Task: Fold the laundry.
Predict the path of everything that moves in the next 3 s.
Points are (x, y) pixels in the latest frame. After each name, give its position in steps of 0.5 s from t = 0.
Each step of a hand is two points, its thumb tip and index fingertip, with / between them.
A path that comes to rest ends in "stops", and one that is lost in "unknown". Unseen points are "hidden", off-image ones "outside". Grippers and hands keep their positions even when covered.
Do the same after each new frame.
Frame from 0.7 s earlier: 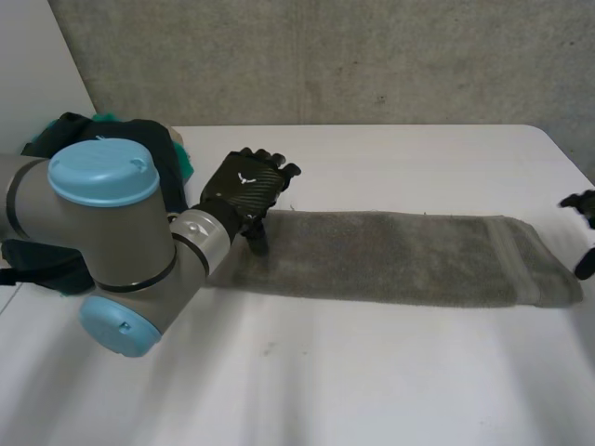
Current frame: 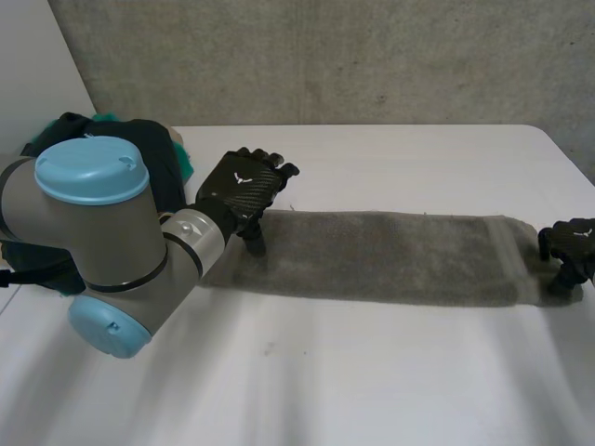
grey towel: (383, 257) (430, 260) (394, 261) (358, 261) (337, 261) (331, 260) (309, 257)
left robot hand: (258, 253)/(297, 171) (244, 218)/(282, 125) (233, 212)/(268, 118) (222, 205)/(255, 111) (219, 211)/(252, 117) (225, 228)/(259, 138) (212, 225)/(244, 135)
right robot hand: (552, 291)/(544, 259) outside outside outside (398, 257)/(375, 218) (399, 295)/(387, 272) (271, 307)/(253, 285)

